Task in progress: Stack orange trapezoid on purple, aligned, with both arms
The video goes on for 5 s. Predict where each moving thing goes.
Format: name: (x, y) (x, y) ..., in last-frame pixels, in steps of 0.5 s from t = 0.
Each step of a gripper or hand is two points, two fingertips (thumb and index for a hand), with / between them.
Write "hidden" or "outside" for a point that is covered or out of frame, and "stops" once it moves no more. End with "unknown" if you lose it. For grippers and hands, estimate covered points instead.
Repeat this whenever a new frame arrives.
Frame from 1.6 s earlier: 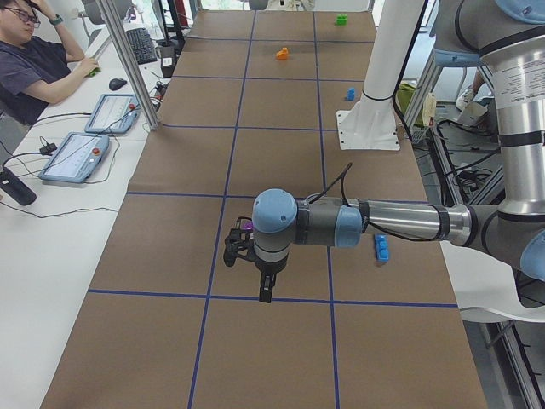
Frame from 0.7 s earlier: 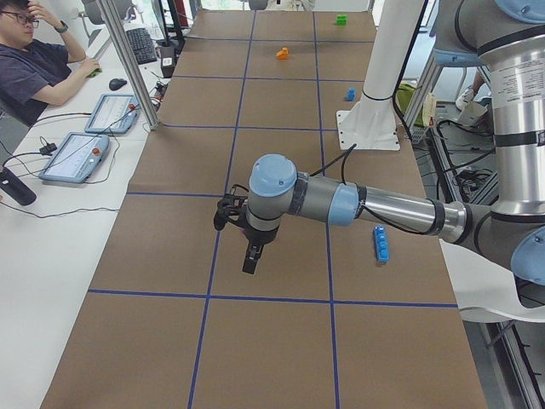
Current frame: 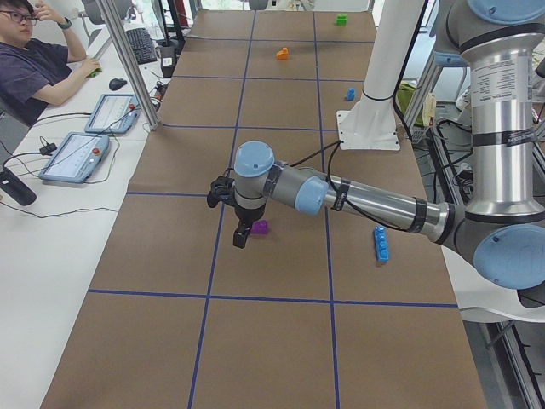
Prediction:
purple trapezoid block: (255, 228) (255, 228) (255, 228) (255, 228) (255, 228) (255, 227) (255, 227) (255, 218) (253, 198) (256, 174) (262, 147)
hand on the left: (37, 17)/(33, 8) (34, 17)/(31, 10) (32, 18)/(28, 12) (32, 19)/(27, 13) (32, 20)/(25, 13) (31, 20)/(24, 13) (31, 20)/(24, 13) (30, 20)/(23, 12) (30, 18)/(22, 9) (32, 16)/(24, 7) (34, 13)/(27, 5)
robot's left gripper: (241, 245)/(252, 221) (245, 235)/(250, 212) (248, 235)/(252, 215) (254, 235)/(259, 216) (255, 233)/(257, 220) (255, 230)/(257, 221) (256, 230)/(258, 222) (257, 229)/(258, 222) (256, 206)/(257, 199) (254, 160)/(254, 154) (267, 129)/(267, 124)

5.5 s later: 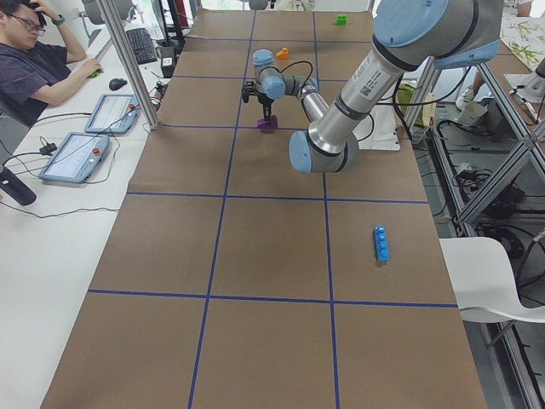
hand on the left: (36, 10)/(29, 3) (44, 9)/(38, 2) (43, 15)/(37, 8) (37, 26)/(32, 17) (34, 19)/(27, 12) (31, 13)/(23, 8) (30, 15)/(22, 9) stops
robot's left gripper: (269, 125)/(269, 120) (270, 127)/(270, 122) (270, 128)/(270, 120) (265, 121)/(267, 108) (259, 132)/(267, 119) (252, 152)/(262, 138) (251, 155)/(261, 141) (251, 155)/(261, 141) (251, 155)/(262, 141) (252, 155)/(262, 141) (250, 160)/(260, 145)
robot's right gripper: (272, 9)/(270, 2) (272, 9)/(270, 2) (272, 9)/(270, 2) (272, 11)/(270, 4) (272, 24)/(271, 18) (279, 44)/(279, 37) (282, 52)/(282, 44) (284, 55)/(283, 48) (285, 56)/(284, 51) (284, 56)/(283, 53) (274, 56)/(274, 53)

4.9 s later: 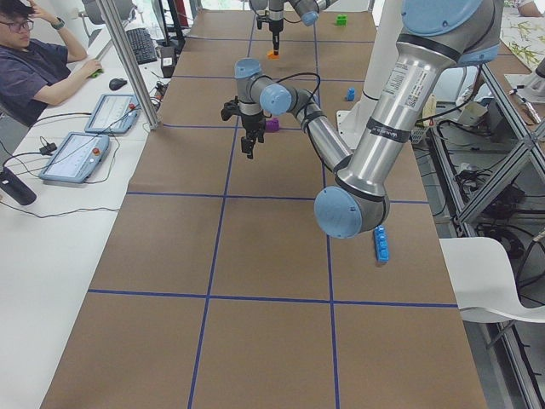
orange trapezoid block: (273, 54) (264, 62) (268, 83) (272, 105) (272, 111) hidden hidden hidden hidden hidden hidden
robot's left gripper: (251, 158)/(261, 144) (243, 177)/(255, 161) (239, 199)/(253, 181) stops
robot's right gripper: (276, 56)/(276, 53) (266, 63)/(266, 60) (269, 88)/(270, 84) (276, 106)/(276, 102) (274, 114)/(274, 110) (274, 116)/(273, 112) stops

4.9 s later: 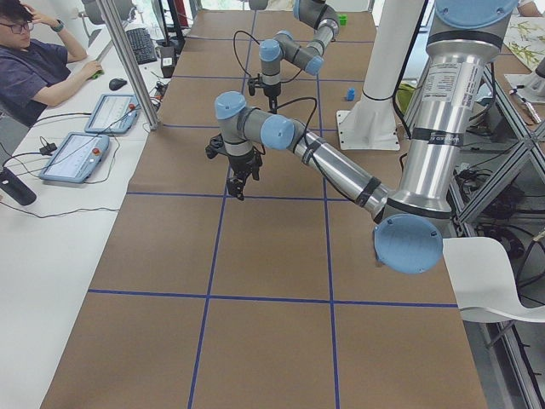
robot's left gripper: (241, 199)/(256, 181) (241, 199)/(256, 181) (241, 199)/(256, 181) (241, 199)/(256, 181) (241, 199)/(256, 181) (241, 199)/(256, 181) (241, 199)/(256, 181) (241, 199)/(256, 180) (240, 200)/(254, 181) (230, 207)/(244, 188) (211, 239)/(229, 217)
robot's right gripper: (274, 119)/(273, 115) (275, 120)/(274, 115) (275, 120)/(275, 116) (275, 120)/(275, 116) (276, 121)/(276, 116) (277, 121)/(276, 117) (276, 122)/(275, 111) (273, 115)/(272, 104) (259, 88)/(259, 77) (246, 46)/(245, 36) (254, 11)/(250, 3)

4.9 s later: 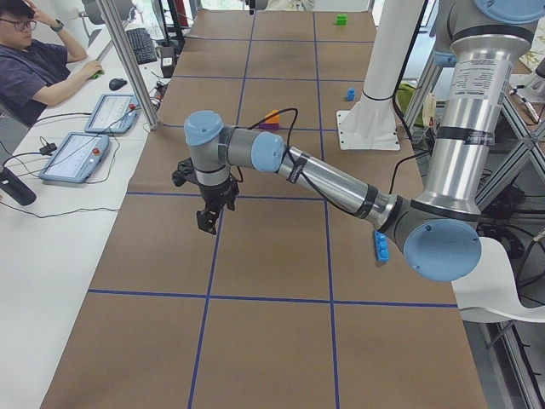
robot's left gripper: (214, 233)/(231, 211) (213, 282)/(231, 255) (222, 292)/(238, 263) (227, 293)/(240, 264) stops
robot's right gripper: (252, 15)/(248, 7) (267, 4)/outside (272, 10)/(269, 3) stops

